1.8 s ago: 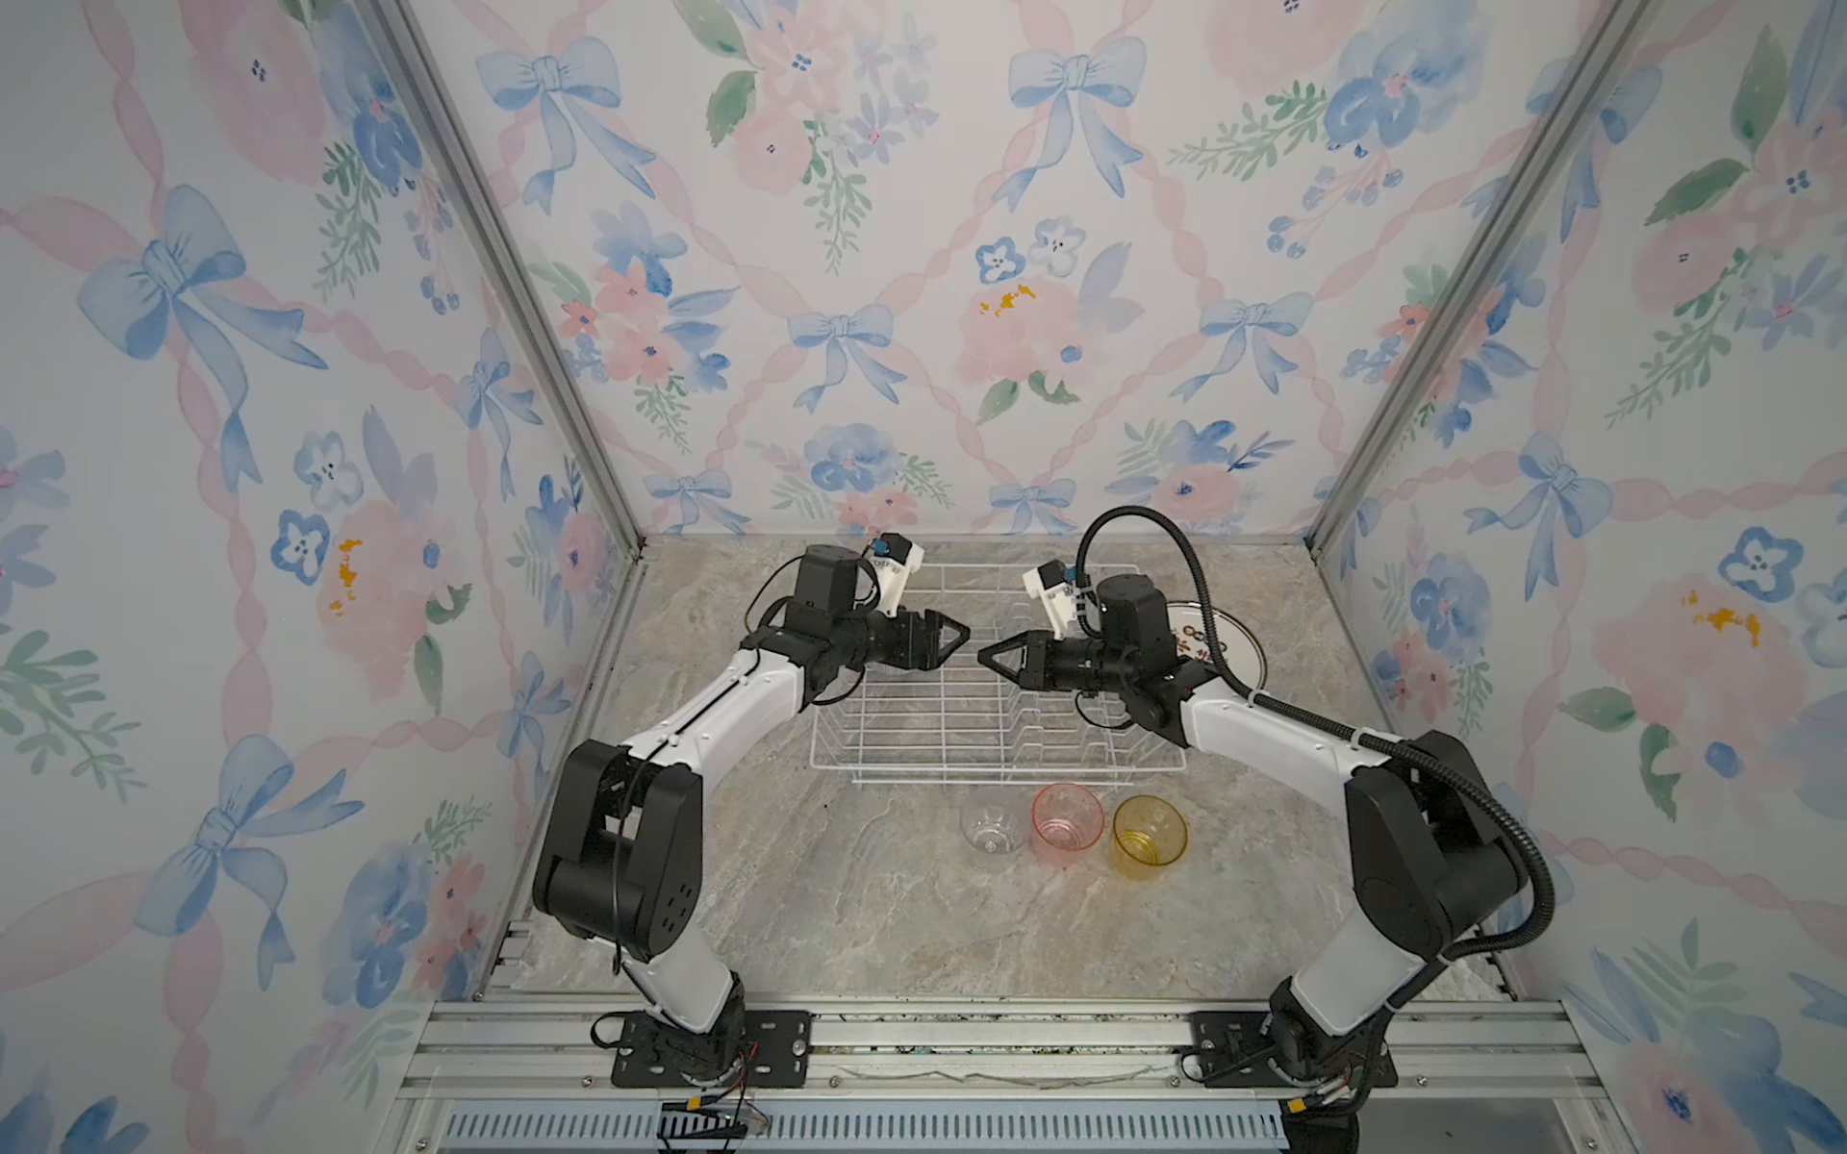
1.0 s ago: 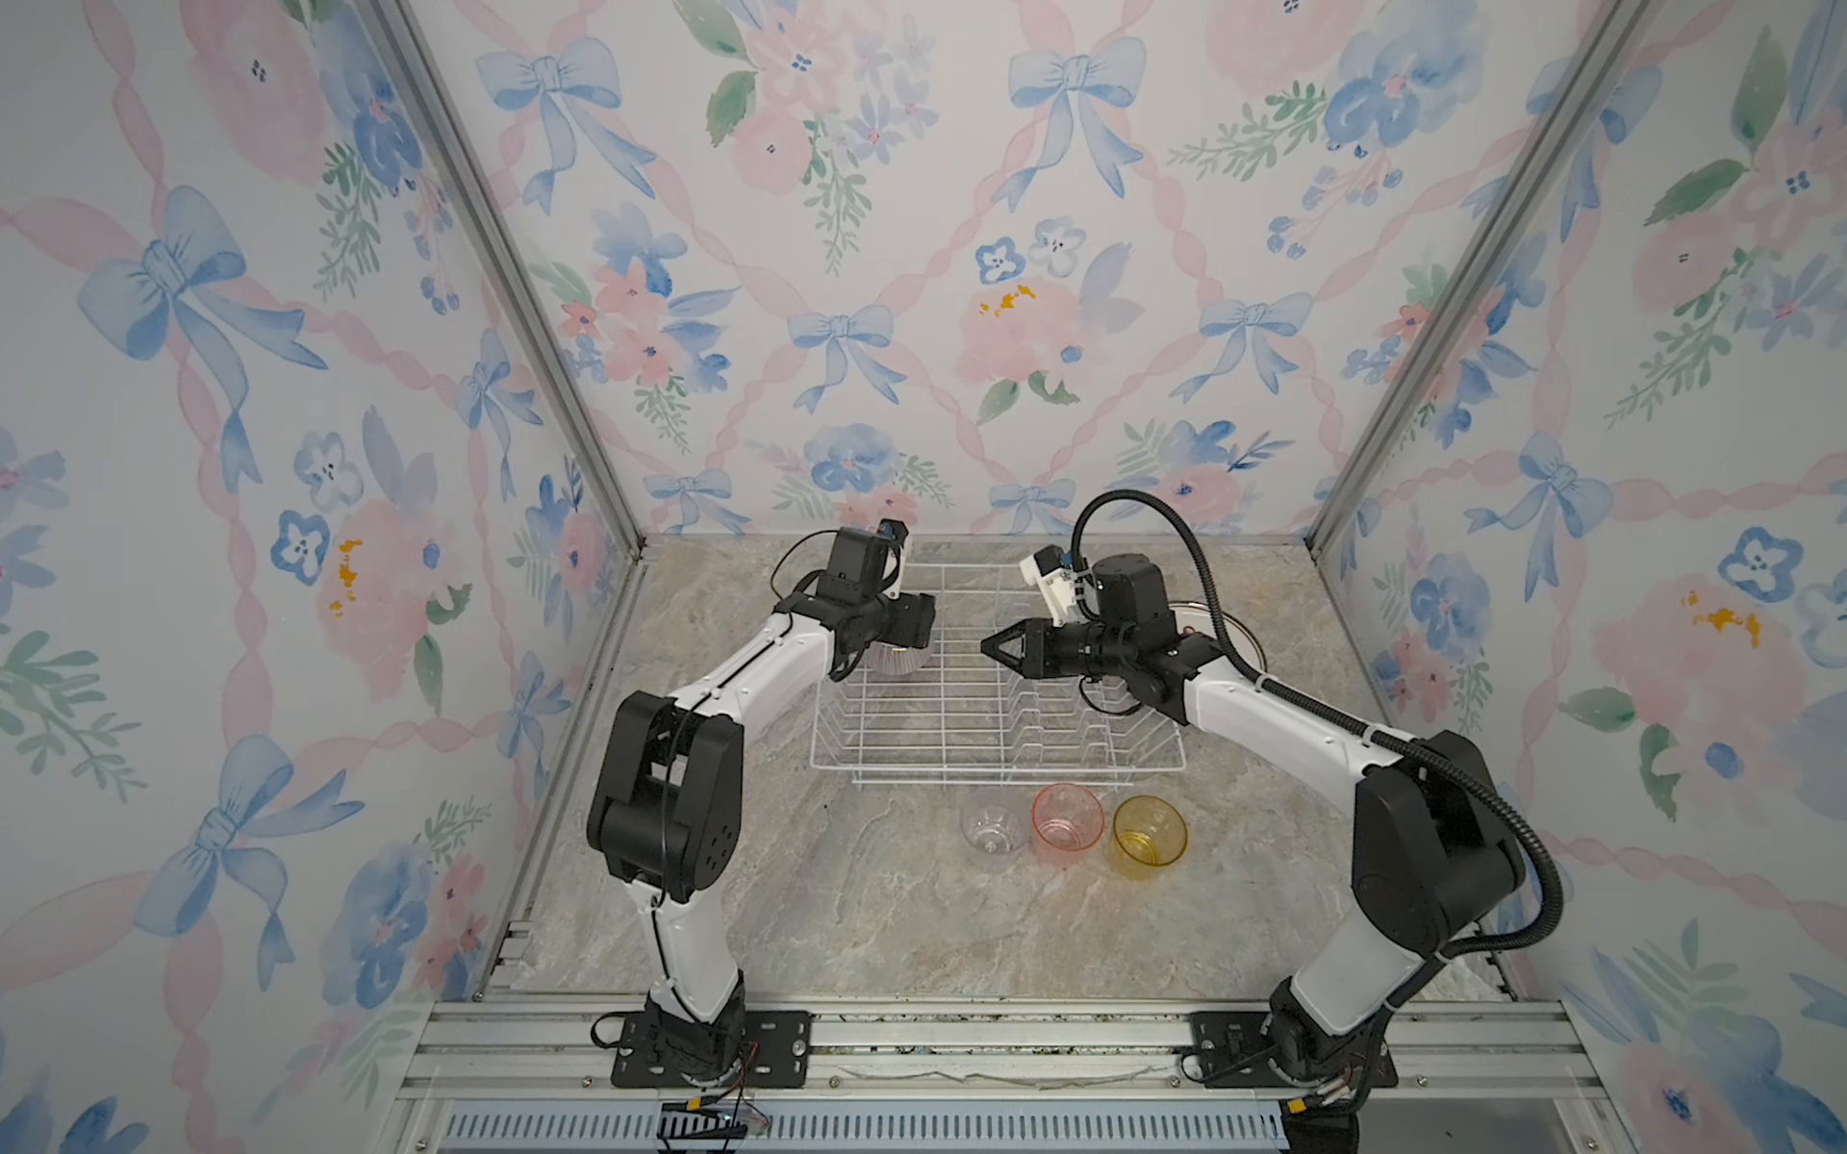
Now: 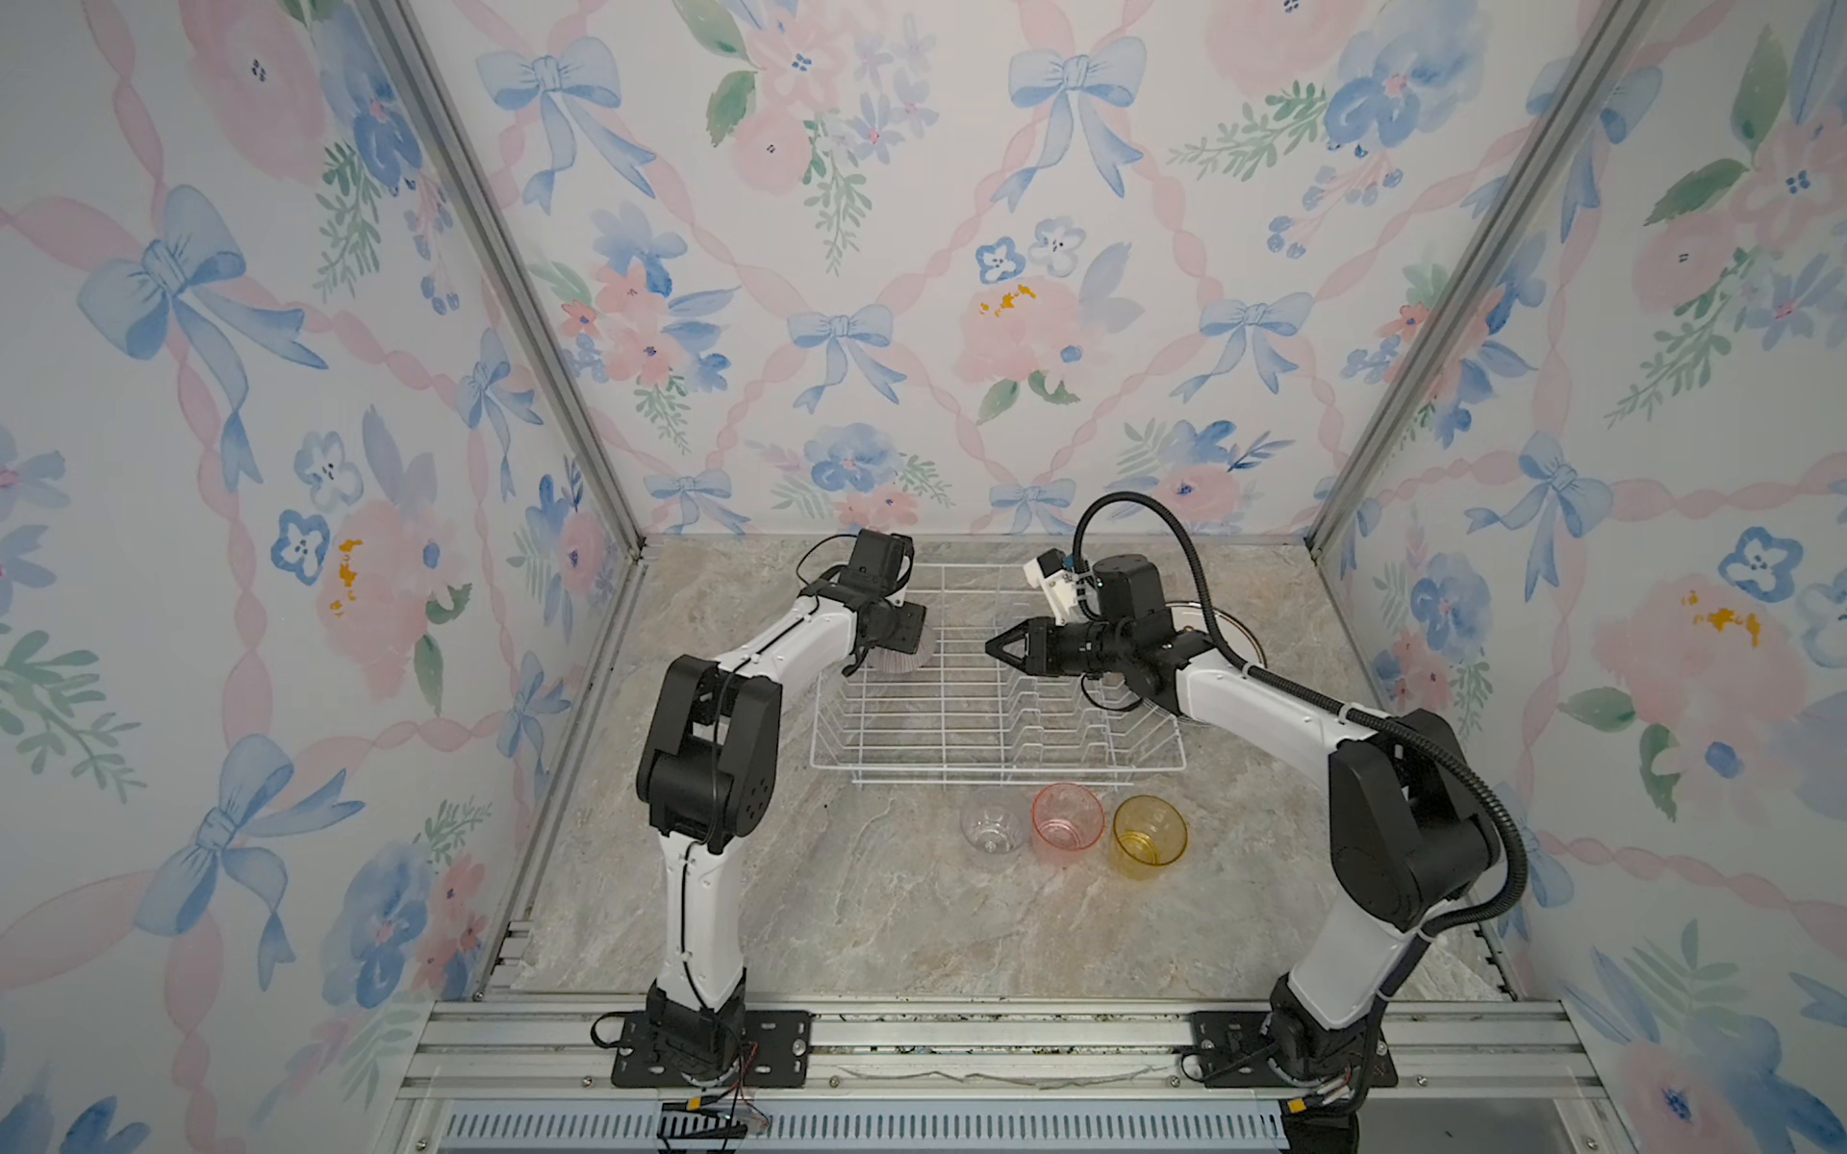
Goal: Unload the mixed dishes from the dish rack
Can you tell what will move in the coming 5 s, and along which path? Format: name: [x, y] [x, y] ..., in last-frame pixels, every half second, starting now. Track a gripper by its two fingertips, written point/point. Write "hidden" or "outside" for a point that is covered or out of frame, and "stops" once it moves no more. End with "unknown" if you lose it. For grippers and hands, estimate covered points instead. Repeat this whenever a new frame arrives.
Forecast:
pale purple glass bowl: [909, 638] [909, 638] [911, 631] [909, 626] [906, 626] [906, 626] [906, 626] [911, 626] [917, 626] [930, 618] [951, 598]
robot's left gripper: [877, 621]/[917, 630] [886, 619]/[914, 626] [896, 617]/[919, 622] [889, 611]/[934, 620] [887, 588]/[946, 600] [895, 597]/[936, 605] [898, 593]/[935, 600] [901, 592]/[930, 597] [905, 598]/[932, 604] [919, 593]/[946, 598] [934, 579]/[959, 582]

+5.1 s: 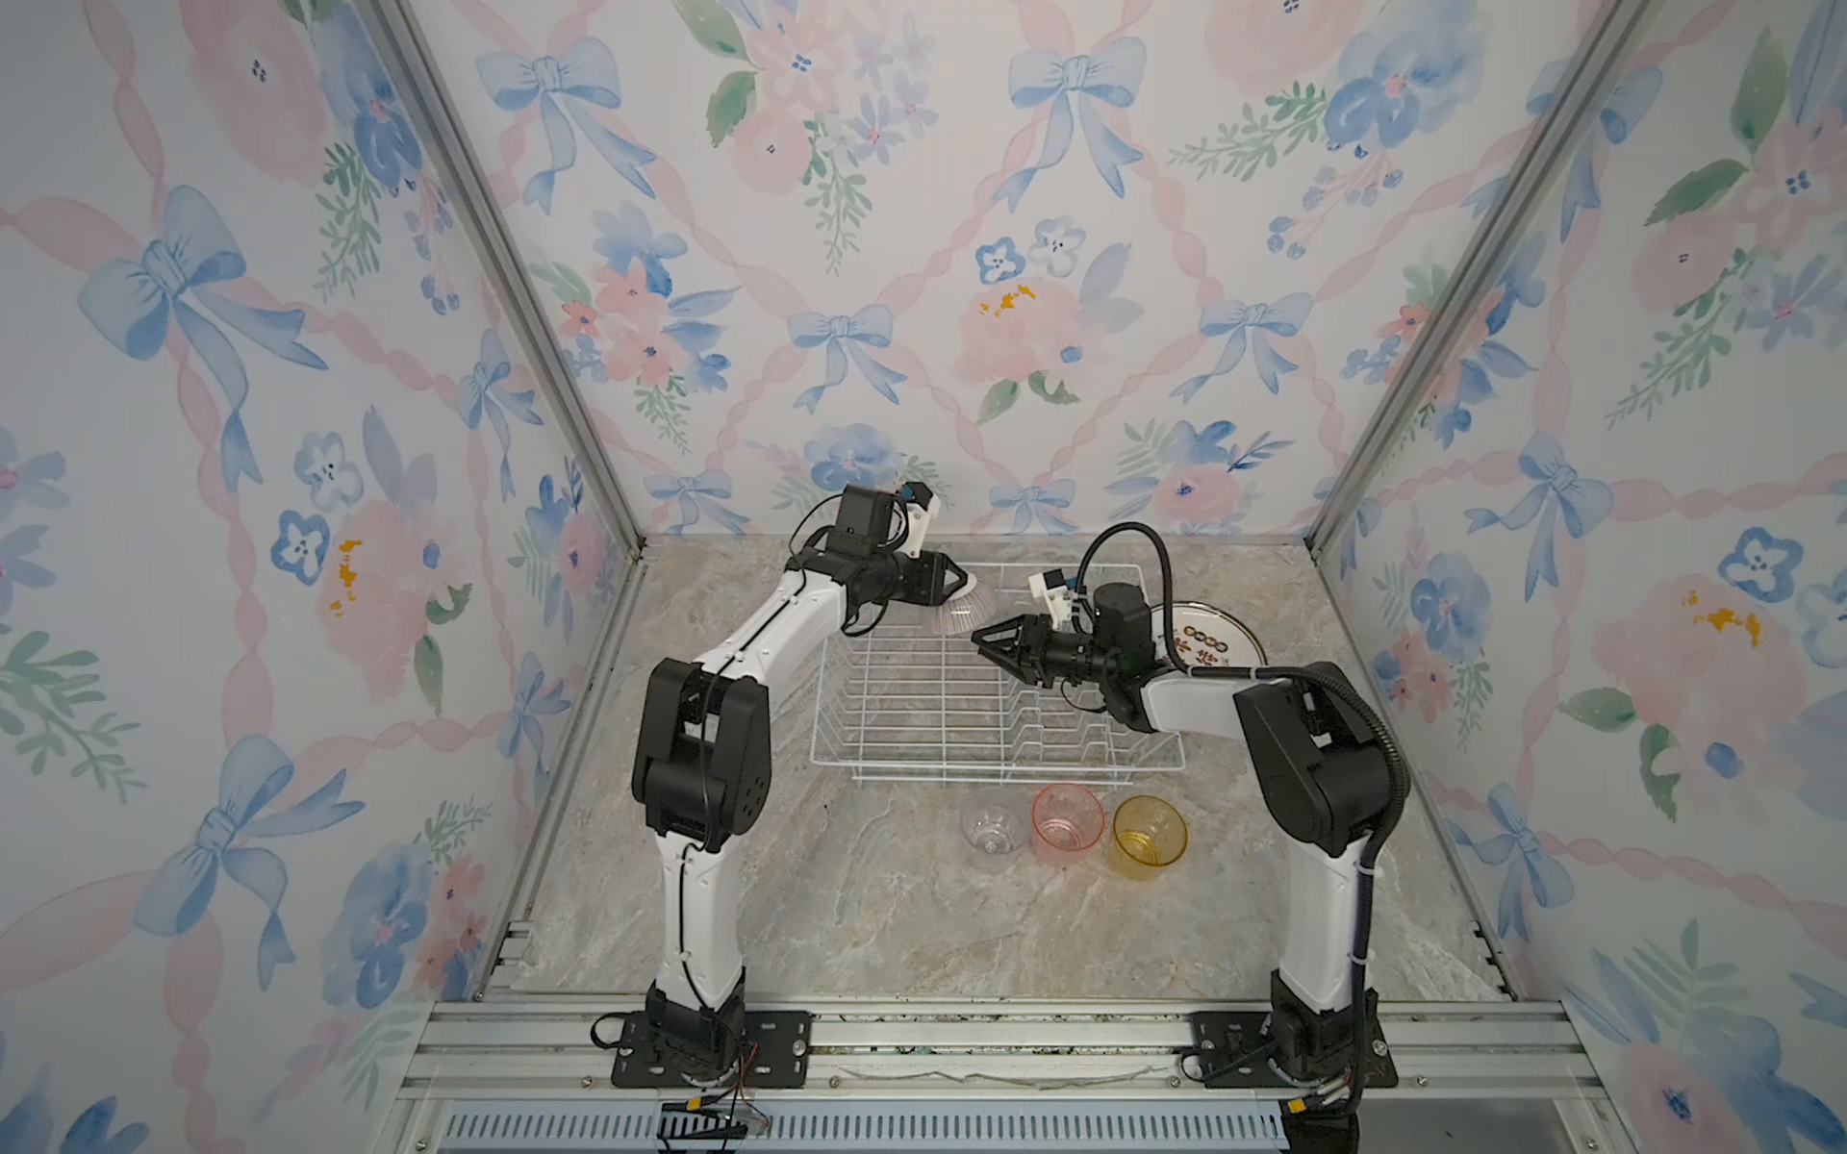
pale purple glass bowl: [955, 594] [967, 580] [971, 581] [950, 689] [928, 722] [918, 723] [915, 724] [915, 724] [914, 724] [910, 722] [923, 680]
robot's left gripper: [937, 575]/[962, 578] [946, 565]/[970, 567] [954, 559]/[977, 561] [966, 570]/[986, 572] [944, 569]/[984, 575] [910, 570]/[970, 581] [858, 582]/[929, 595] [791, 585]/[873, 592] [776, 599]/[857, 603] [767, 602]/[849, 605] [766, 610]/[847, 613]
robot's right gripper: [974, 634]/[981, 646] [980, 605]/[982, 616] [984, 593]/[985, 598] [985, 574]/[985, 574] [991, 579]/[992, 579] [995, 648]/[1007, 647] [953, 686]/[970, 677] [936, 711]/[958, 697] [930, 714]/[946, 705] [939, 705]/[941, 704] [955, 656]/[957, 655]

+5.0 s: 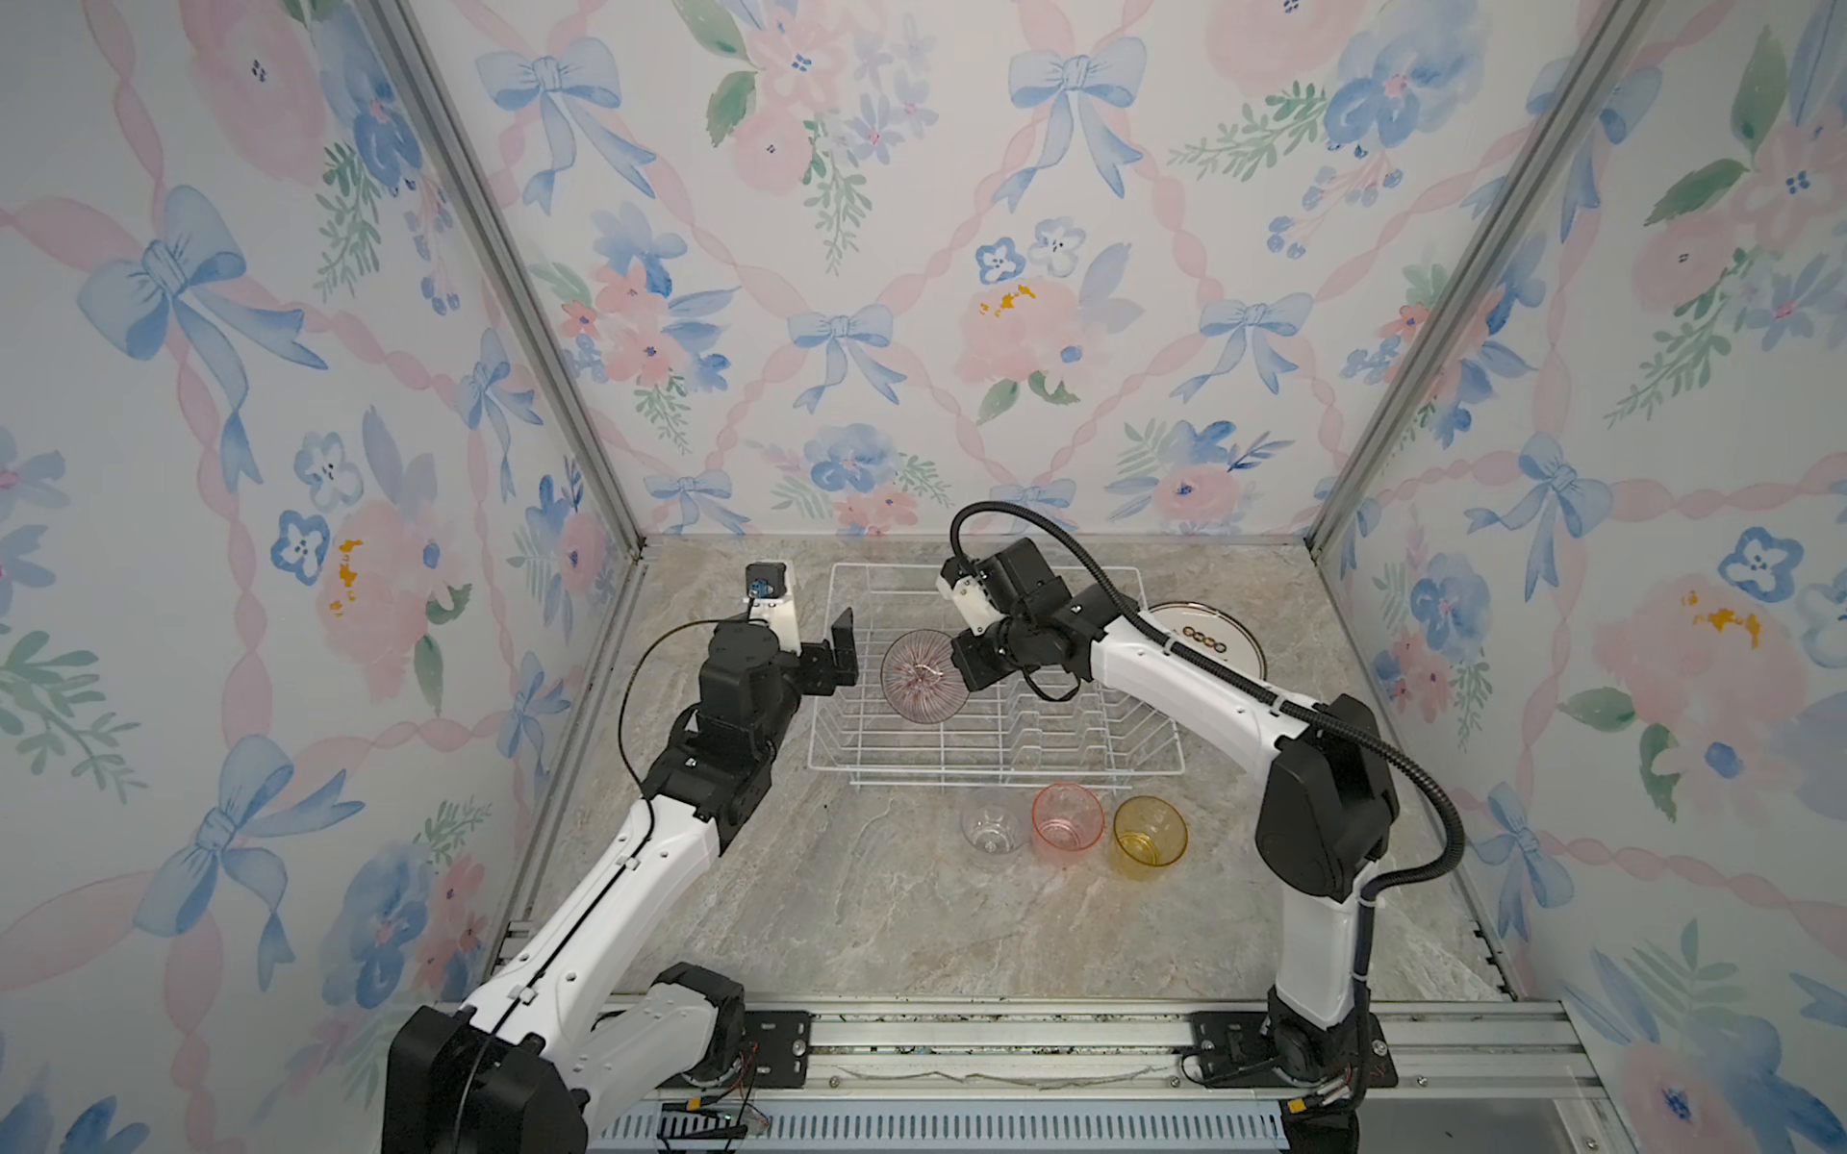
pale purple glass bowl: [923, 675] [921, 756] [904, 880] [893, 881] [891, 871] [890, 861] stops
robot's left gripper: [766, 610]/[848, 613] [731, 603]/[818, 600] [723, 601]/[811, 596] [722, 601]/[811, 597] [724, 602]/[813, 598] [726, 602]/[815, 598] [731, 604]/[818, 601] [683, 631]/[768, 618] [663, 705]/[742, 685] [702, 713]/[774, 704] [711, 705]/[785, 702]
robot's right gripper: [954, 660]/[956, 659] [946, 717]/[947, 715] [918, 845]/[919, 843] [907, 845]/[908, 842] [910, 830]/[911, 828] [911, 822]/[919, 807] [909, 798]/[921, 777] [1108, 640]/[1148, 625] [1241, 644]/[1289, 657] [1247, 660]/[1298, 675] [1206, 714]/[1258, 720]

